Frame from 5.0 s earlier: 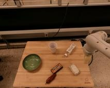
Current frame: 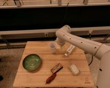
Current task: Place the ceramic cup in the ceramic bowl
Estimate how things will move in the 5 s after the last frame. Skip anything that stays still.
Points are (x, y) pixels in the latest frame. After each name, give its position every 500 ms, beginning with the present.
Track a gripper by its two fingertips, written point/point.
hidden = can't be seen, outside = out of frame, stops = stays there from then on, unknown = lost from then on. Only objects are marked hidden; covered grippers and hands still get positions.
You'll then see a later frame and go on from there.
translucent white cup: (53, 47) (53, 47) (52, 47) (52, 47) (51, 47) (51, 47) (50, 46) (50, 46) (50, 46) (49, 46) (49, 46)
robot's right gripper: (62, 51)/(55, 43) (61, 52)/(53, 45) (60, 53)/(52, 46) (59, 53)/(51, 46) (59, 53)/(51, 46) (59, 52)/(51, 46) (59, 52)/(51, 45) (58, 51)/(50, 46) (56, 50)/(51, 47) (54, 49)/(53, 48) (52, 48)/(51, 48)

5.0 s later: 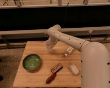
translucent white cup: (49, 46) (47, 47) (45, 48) (44, 49) (42, 49) (40, 50) (39, 51) (37, 52) (35, 53) (33, 54) (32, 55)
robot's right gripper: (52, 48)/(51, 48) (50, 49)/(49, 48) (45, 50)/(44, 50) (41, 52)/(40, 52) (39, 54)/(38, 54) (37, 55)/(36, 55) (37, 56)/(36, 55) (37, 55)/(35, 55) stops

